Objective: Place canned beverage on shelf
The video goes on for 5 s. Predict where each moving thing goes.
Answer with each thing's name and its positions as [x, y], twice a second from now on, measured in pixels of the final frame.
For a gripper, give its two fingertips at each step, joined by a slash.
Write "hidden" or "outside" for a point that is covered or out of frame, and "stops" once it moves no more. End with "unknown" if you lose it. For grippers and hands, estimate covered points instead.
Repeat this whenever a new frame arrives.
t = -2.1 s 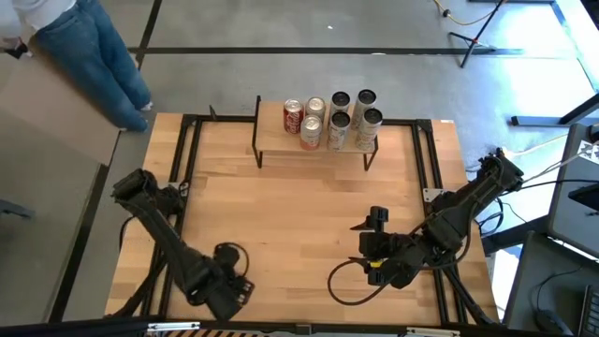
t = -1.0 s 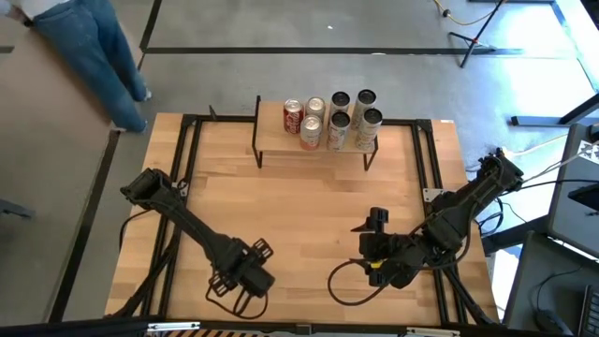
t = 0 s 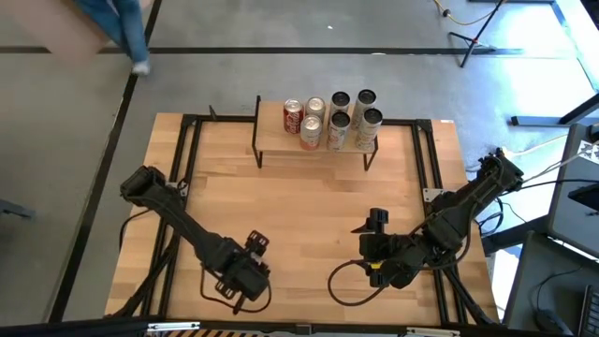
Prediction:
red soda can: hidden [256, 268] [253, 263] [253, 263] [254, 262] [255, 261] [256, 260] [265, 228] [275, 189] [285, 149] [285, 136]
robot's left gripper: [259, 256]/[247, 276] [250, 263]/[260, 283] [239, 261]/[257, 272] [242, 258]/[260, 268] [246, 256]/[264, 266] [246, 260]/[264, 271] [249, 257]/[265, 269] [256, 251]/[261, 267] [273, 208]/[274, 226] [281, 140]/[281, 157] [282, 126]/[281, 142]
robot's right gripper: [351, 259]/[352, 233] [351, 259]/[352, 233] [352, 259]/[352, 233] [353, 258]/[353, 232] [353, 258]/[353, 232] [353, 258]/[353, 232] [353, 257]/[353, 232] [354, 257]/[354, 231] [361, 226]/[363, 200] [355, 194]/[363, 171] [356, 185]/[363, 163]

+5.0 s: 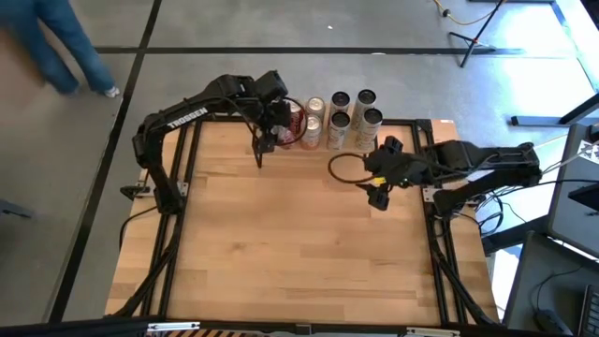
red soda can: [285, 136] [287, 134] [288, 133] [288, 132] [288, 132] [287, 130] [286, 125] stops
robot's left gripper: [282, 126]/[281, 142] [285, 124]/[284, 140] [287, 121]/[286, 138] [287, 123]/[287, 140] [286, 122]/[287, 140] [284, 113]/[286, 135] [279, 105]/[281, 128] [277, 104]/[279, 127] [271, 100]/[286, 115] [276, 100]/[293, 112] [276, 109]/[292, 121]

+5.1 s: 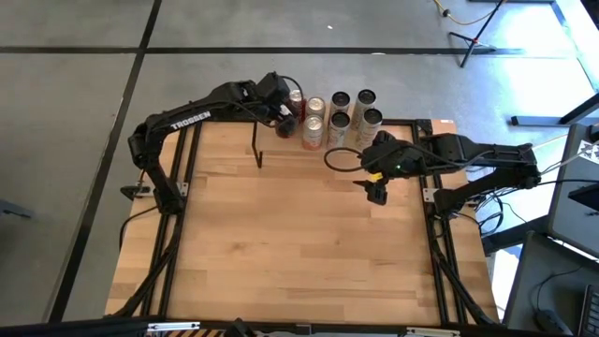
red soda can: [285, 122] [291, 130] stops
robot's left gripper: [277, 111]/[293, 122] [289, 120]/[295, 133] [290, 116]/[293, 130] [293, 115]/[298, 132] [289, 104]/[294, 123] [276, 118]/[280, 137] [266, 147]/[269, 164] [279, 164]/[277, 185] [261, 171]/[259, 192] [244, 171]/[243, 191] [239, 170]/[239, 189]
robot's right gripper: [354, 181]/[358, 158] [352, 181]/[358, 159] [350, 180]/[356, 158] [350, 179]/[356, 157] [350, 180]/[356, 158] [352, 175]/[357, 157] [374, 167]/[374, 166] [388, 173]/[388, 172] [385, 175]/[385, 174] [376, 181]/[376, 180] [379, 187]/[379, 186]

